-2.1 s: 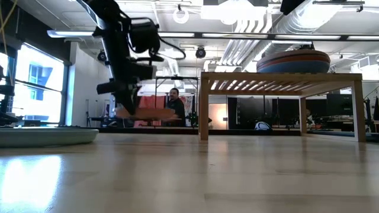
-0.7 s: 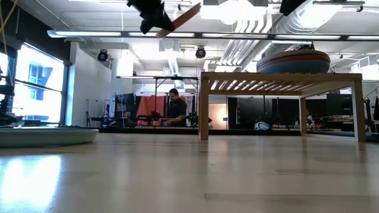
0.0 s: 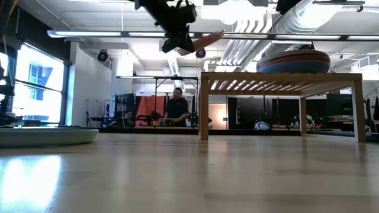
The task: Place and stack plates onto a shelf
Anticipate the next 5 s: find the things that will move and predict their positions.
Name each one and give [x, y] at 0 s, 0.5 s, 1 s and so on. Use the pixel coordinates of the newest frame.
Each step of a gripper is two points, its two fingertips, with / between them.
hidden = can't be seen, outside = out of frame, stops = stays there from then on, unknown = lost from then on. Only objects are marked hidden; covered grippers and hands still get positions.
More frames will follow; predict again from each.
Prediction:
orange plate: [201, 43] [213, 50] [220, 58] [223, 63] [225, 67] [227, 70] stops
robot's left gripper: [194, 50]/[194, 50] [201, 58]/[201, 58] [202, 62]/[202, 62] [202, 73]/[202, 73] [204, 74]/[204, 74] [205, 73]/[204, 75] [207, 71]/[204, 74] [203, 69]/[201, 72] [194, 62]/[192, 65] [161, 52]/[160, 53] [136, 48]/[135, 48]
robot's right gripper: [278, 12]/[280, 14] [278, 12]/[280, 14] [278, 12]/[280, 14] [278, 12]/[280, 14] [278, 12]/[280, 14] [278, 12]/[280, 14] [278, 12]/[280, 14] [278, 12]/[280, 14] [277, 11]/[280, 14] [277, 7]/[278, 12] [303, 16]/[300, 22]

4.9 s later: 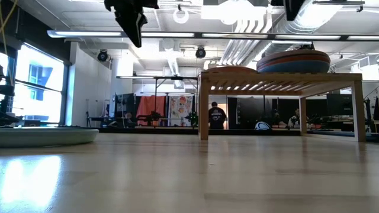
pale pink plate: hidden hidden hidden hidden hidden hidden hidden [336, 85] [272, 66] [228, 53] [217, 51]
robot's left gripper: [140, 47]/[139, 47] [133, 45]/[133, 44] [128, 36]/[128, 34] [124, 28]/[124, 25] [126, 26]/[126, 23] [129, 26]/[128, 22] [130, 25]/[129, 22] [132, 27]/[131, 25] [126, 38]/[125, 33] [143, 46]/[146, 39] [160, 41]/[167, 33]
robot's right gripper: [296, 14]/[293, 19] [343, 30]/[333, 35] outside outside outside outside outside [325, 62]/[325, 62] [284, 60]/[284, 60] [253, 46]/[253, 46] [249, 51]/[249, 51]

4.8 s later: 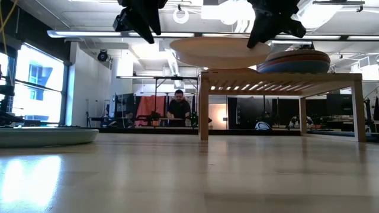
pale pink plate: [220, 53] [212, 49] [204, 45] [200, 44] [197, 45] [194, 45] [189, 48] [185, 52] [195, 44] [199, 38] [196, 40]
robot's left gripper: [152, 44]/[158, 37] [164, 43]/[171, 37] [164, 45]/[171, 40] [167, 44]/[168, 44] [167, 45]/[167, 45] [163, 44]/[164, 43] [163, 45]/[163, 45] [162, 52]/[162, 52] [172, 50]/[173, 50] [178, 43]/[178, 43] [174, 46]/[174, 46]
robot's right gripper: [250, 49]/[250, 49] [243, 48]/[243, 48] [238, 46]/[238, 46] [233, 42]/[233, 42] [233, 41]/[233, 41] [228, 41]/[228, 41] [220, 35]/[226, 42] [225, 30]/[232, 39] [230, 29]/[237, 36] [229, 30]/[236, 36] [224, 19]/[229, 26]

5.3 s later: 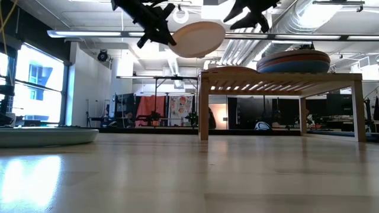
pale pink plate: [197, 40] [201, 38] [204, 36] [208, 36] [217, 42] [224, 48] [224, 51] [224, 55] [227, 64] [228, 67] [226, 67]
robot's left gripper: [175, 45]/[175, 45] [181, 40]/[181, 40] [181, 40]/[182, 39] [183, 38]/[185, 34] [178, 32]/[181, 27] [177, 29]/[180, 24] [177, 29]/[180, 24] [176, 31]/[179, 26] stops
robot's right gripper: [223, 21]/[229, 27] [224, 23]/[229, 30] [227, 29]/[228, 30] [230, 33]/[230, 33] [238, 40]/[238, 40] [240, 53]/[240, 53] [239, 39]/[239, 39] [237, 55]/[237, 55] [237, 65]/[237, 65] stops

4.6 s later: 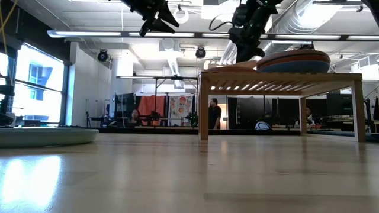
gray-green plate: [43, 137] [43, 137] [43, 137] [43, 137] [43, 137] [43, 137] [43, 137] [60, 129] [78, 122] [101, 109] [142, 72]
robot's left gripper: [175, 32]/[179, 27] [172, 36]/[176, 31] [128, 54]/[130, 49] [95, 83]/[93, 79] [88, 107]/[85, 106] [84, 123]/[77, 123] [84, 128]/[77, 130] [82, 135]/[75, 137] [80, 133]/[80, 133] [117, 98]/[117, 98] [141, 60]/[141, 60]
robot's right gripper: [236, 65]/[237, 66] [235, 61]/[237, 63] [222, 32]/[223, 35] [215, 18]/[217, 22] [213, 11]/[215, 15] [212, 9]/[214, 13] [212, 9]/[214, 13] [212, 9]/[214, 13] [212, 9]/[215, 13] [215, 11]/[217, 15] [214, 18]/[217, 21]

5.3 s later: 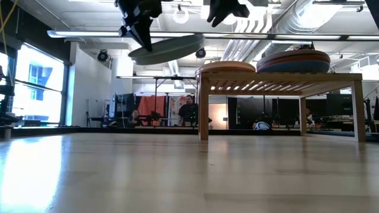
gray-green plate: [166, 49] [172, 46] [176, 44] [178, 43] [182, 39] [193, 42] [207, 46] [220, 53] [227, 62] stops
robot's left gripper: [150, 51]/[150, 51] [156, 49]/[156, 49] [161, 46]/[161, 46] [162, 45]/[163, 45] [166, 45]/[168, 43] [166, 33]/[169, 29] [164, 27]/[166, 24] [162, 29]/[165, 26] [160, 32]/[163, 29] stops
robot's right gripper: [210, 22]/[213, 25] [199, 23]/[202, 26] [199, 29]/[203, 32] [202, 33]/[203, 33] [205, 34]/[205, 34] [212, 40]/[212, 40] [218, 44]/[218, 44] [233, 52]/[233, 52] [238, 63]/[238, 63] stops

